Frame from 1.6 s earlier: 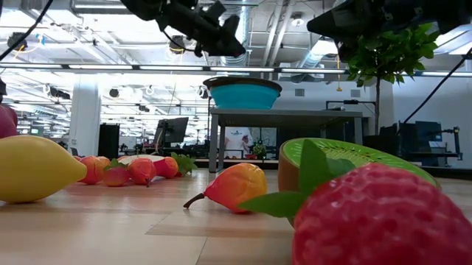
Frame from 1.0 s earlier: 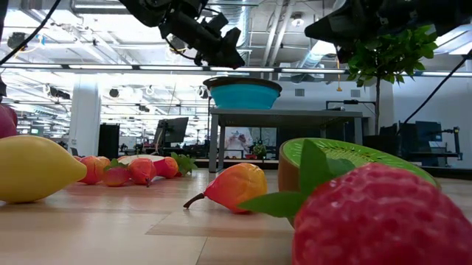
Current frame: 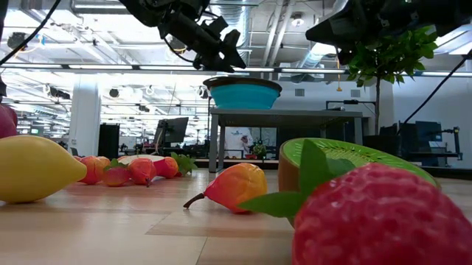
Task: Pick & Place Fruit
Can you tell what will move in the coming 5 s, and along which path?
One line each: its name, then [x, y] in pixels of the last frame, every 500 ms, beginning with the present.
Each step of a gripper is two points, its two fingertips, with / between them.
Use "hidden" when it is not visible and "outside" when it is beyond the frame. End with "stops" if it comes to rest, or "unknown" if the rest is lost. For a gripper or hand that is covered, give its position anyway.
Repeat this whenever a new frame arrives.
robot's left gripper: [235, 71]/[245, 67] [245, 61]/[248, 59] [246, 56]/[247, 55] [254, 49]/[255, 48] [224, 23]/[225, 21] [180, 2]/outside [177, 5]/[176, 3] [177, 5]/[177, 2] [179, 8]/[179, 5] [189, 26]/[188, 23] [188, 5]/[187, 0]

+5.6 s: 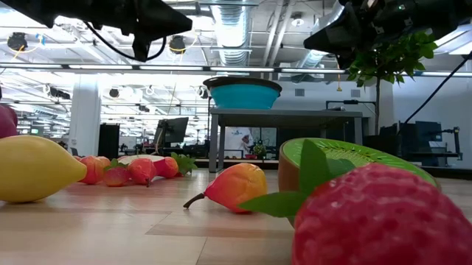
robot's left gripper: [192, 26]/[193, 24] [198, 32]/[198, 32] [195, 77]/[195, 76] [196, 79]/[196, 79] [193, 88]/[200, 80] [192, 89]/[201, 79] [172, 120]/[181, 110] [166, 130]/[176, 125] [172, 130]/[180, 126] [201, 126]/[209, 122] [194, 140]/[202, 139]

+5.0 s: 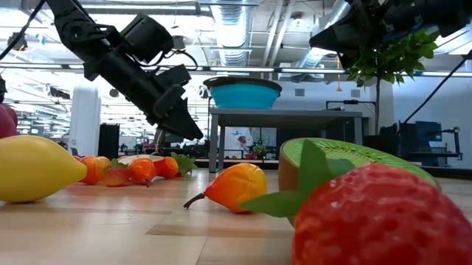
robot's left gripper: [194, 140]/[202, 139] [193, 141]/[201, 140] [186, 148]/[193, 149] [181, 150]/[189, 152] [176, 170]/[184, 175] [181, 168]/[189, 172] stops

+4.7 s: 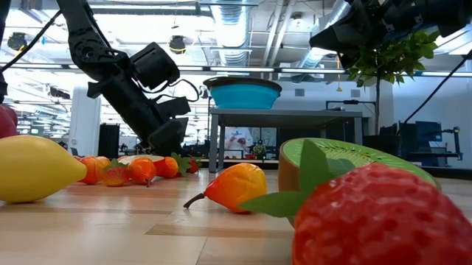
small red strawberry: [191, 165] [190, 166] [191, 166] [191, 166] [191, 166] [190, 166] [191, 158] [195, 140] [199, 122] [205, 99] [214, 70]
robot's left gripper: [183, 169]/[189, 171] [183, 168]/[191, 171] [184, 167]/[192, 170] [189, 164]/[197, 164] [190, 165]/[197, 164] [189, 168]/[196, 168] [188, 171]/[195, 172] [192, 172]/[195, 171] [198, 162]/[201, 159] [210, 76]/[210, 66] [204, 27]/[206, 16]

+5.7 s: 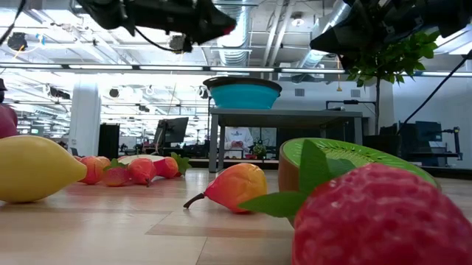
small red strawberry: [225, 28] [229, 58] hidden hidden hidden hidden hidden hidden hidden hidden hidden
robot's left gripper: [232, 33]/[237, 26] [233, 66]/[240, 61] [235, 63]/[245, 55] [254, 45]/[255, 40] [255, 40]/[256, 38] [253, 10]/[253, 8] outside outside stops
robot's right gripper: [311, 47]/[311, 47] [311, 47]/[311, 47] [311, 47]/[311, 47] [312, 48]/[312, 48] [312, 48]/[312, 48] [311, 48]/[311, 48] [310, 49]/[310, 49] [312, 35]/[312, 35] [338, 60]/[338, 60] [349, 104]/[349, 104] [346, 125]/[346, 125]

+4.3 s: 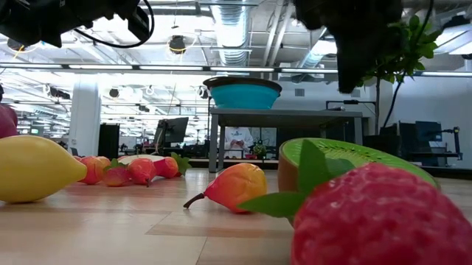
robot's right gripper: [345, 93]/[345, 93] [352, 114]/[352, 114] [341, 108]/[341, 108] [340, 107]/[340, 107] [341, 107]/[341, 107] [341, 108]/[341, 108] [331, 108]/[331, 108] [329, 105]/[329, 105] [324, 105]/[324, 105] [321, 72]/[321, 72] [346, 52]/[346, 52]

